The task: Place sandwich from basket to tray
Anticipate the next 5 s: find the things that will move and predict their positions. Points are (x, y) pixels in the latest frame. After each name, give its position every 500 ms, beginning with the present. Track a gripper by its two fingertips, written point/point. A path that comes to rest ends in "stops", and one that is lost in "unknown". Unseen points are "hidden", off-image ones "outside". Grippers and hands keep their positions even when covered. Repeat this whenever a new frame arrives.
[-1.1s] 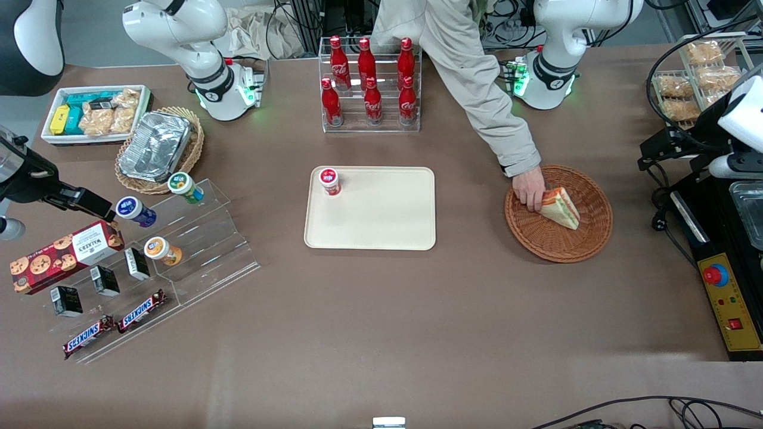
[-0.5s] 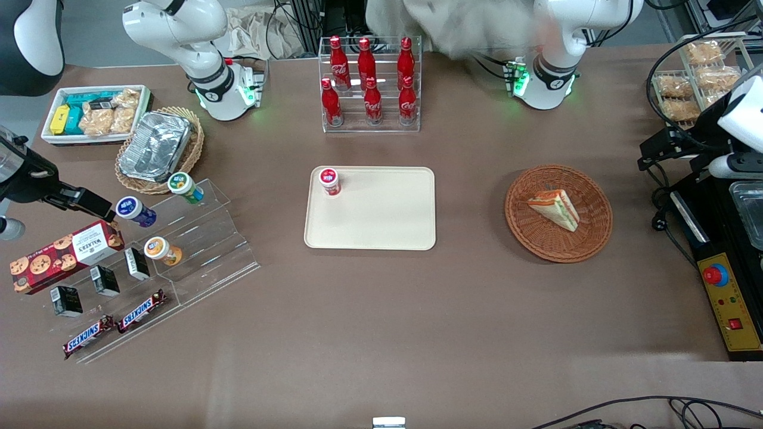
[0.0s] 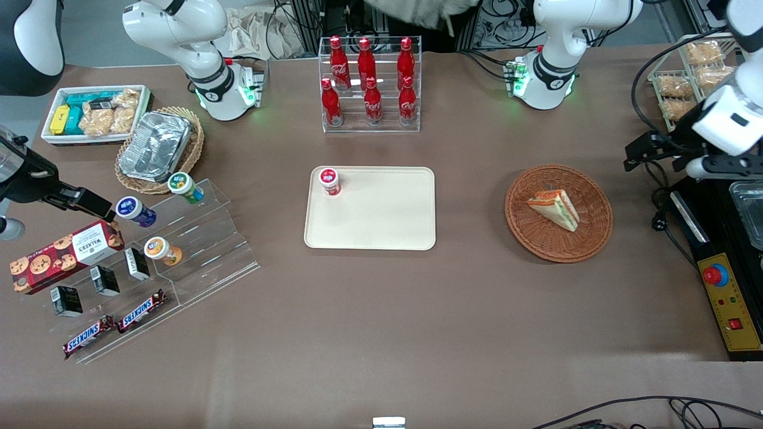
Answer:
wrapped triangular sandwich: (556, 209) (556, 209) (556, 209) (556, 209) (556, 209) (556, 209) (557, 208) (592, 186) (598, 172) (574, 165) (528, 176)
gripper: (626, 168)/(670, 168) (591, 156)/(627, 153) (573, 168)/(602, 155) (565, 187)/(588, 169) (557, 207)/(575, 186) (551, 212)/(567, 190) (556, 207)/(563, 198) (582, 184)/(587, 180) (626, 152)/(632, 150) (598, 141)/(605, 141) (527, 154)/(533, 154)

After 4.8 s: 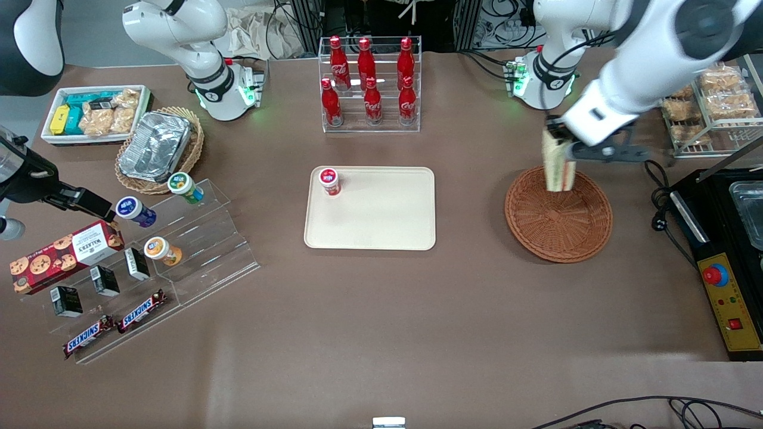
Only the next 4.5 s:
wrapped triangular sandwich: (558, 161) (477, 201) (433, 217) (424, 217) stops
gripper: (557, 142)/(564, 143) (473, 177)/(479, 177) (428, 195)/(433, 196) (416, 196)/(421, 197) (411, 200)/(416, 200) (416, 203)/(430, 204) (447, 209)/(485, 202) (521, 208)/(565, 199) (610, 191)/(658, 189) (660, 156)/(706, 158)

